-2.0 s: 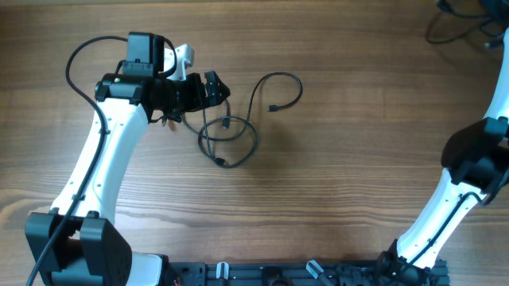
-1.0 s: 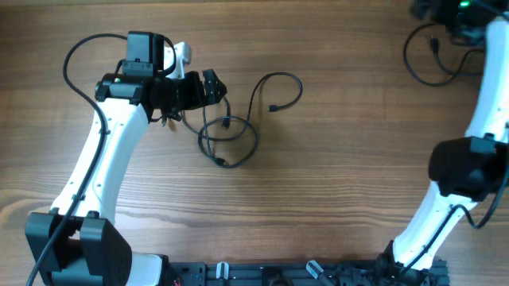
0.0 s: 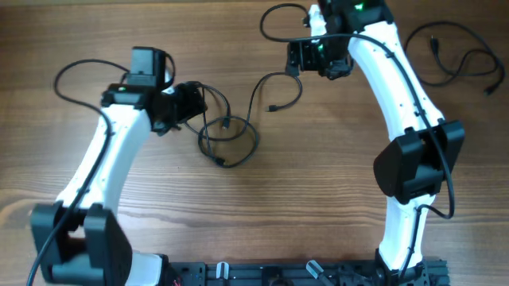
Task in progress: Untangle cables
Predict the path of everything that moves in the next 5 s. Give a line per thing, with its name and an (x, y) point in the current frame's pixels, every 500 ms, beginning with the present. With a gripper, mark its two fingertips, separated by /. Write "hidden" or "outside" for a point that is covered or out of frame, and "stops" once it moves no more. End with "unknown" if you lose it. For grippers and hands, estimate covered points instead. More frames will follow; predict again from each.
black USB cable: (216, 130) (216, 130) (218, 122) (212, 124) (218, 110) (225, 116) (244, 95) (268, 89) (387, 93) (458, 108) (469, 108)
black USB cable: (241, 106) (241, 106) (243, 106) (250, 121) (251, 143) stops
robot's left gripper: (178, 118)/(205, 103) (198, 118)/(217, 110) (204, 101)/(205, 101) (205, 97)/(206, 97) (205, 70)/(205, 70) (204, 70)/(204, 70) (198, 35)/(198, 35) (187, 68)/(192, 50) (164, 86)/(184, 61) stops
robot's right gripper: (288, 71)/(322, 72) (291, 69)/(326, 70) (291, 66)/(325, 68) (278, 69)/(306, 66) (268, 79)/(289, 73) (248, 83)/(267, 73) (230, 84)/(231, 64) (239, 64)/(239, 64) (396, 1)/(396, 1) (507, 48)/(507, 48) (483, 45)/outside

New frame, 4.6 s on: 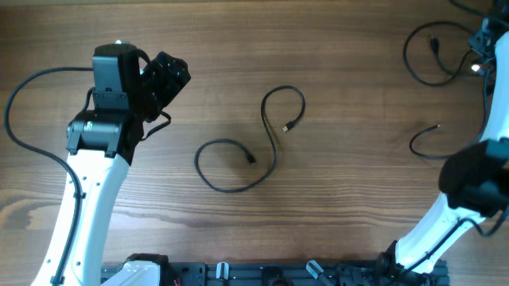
black USB cable: (251, 143) (251, 143) (251, 143) (251, 143) (251, 143) (252, 141) (367, 54) (443, 87) (464, 112) (457, 123) (457, 123)
robot's left gripper: (163, 89)/(184, 64) (163, 89)/(184, 64) (131, 95)/(157, 69) (110, 108)/(138, 78) (110, 109)/(139, 78) stops
robot's right gripper: (506, 55)/(506, 55) (472, 44)/(507, 70) (318, 60)/(347, 61) (261, 126)/(287, 121) (268, 151)/(284, 148) (275, 141)/(276, 141) (395, 30)/(395, 30) outside (491, 101)/outside (460, 60)/(495, 85) (361, 39)/(406, 51)

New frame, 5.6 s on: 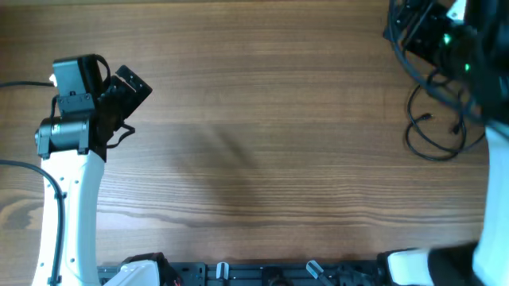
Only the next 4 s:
robot's left gripper: (111, 112)/(140, 81) (110, 112)/(140, 81) (110, 112)/(139, 81) (109, 112)/(138, 81) (109, 115)/(138, 84) (118, 100)/(159, 93) (147, 143)/(189, 150) (145, 148)/(188, 154) (145, 149)/(187, 155)
robot's right gripper: (395, 11)/(444, 37) (405, 51)/(449, 69) (393, 135)/(423, 149) (376, 140)/(409, 149) stops

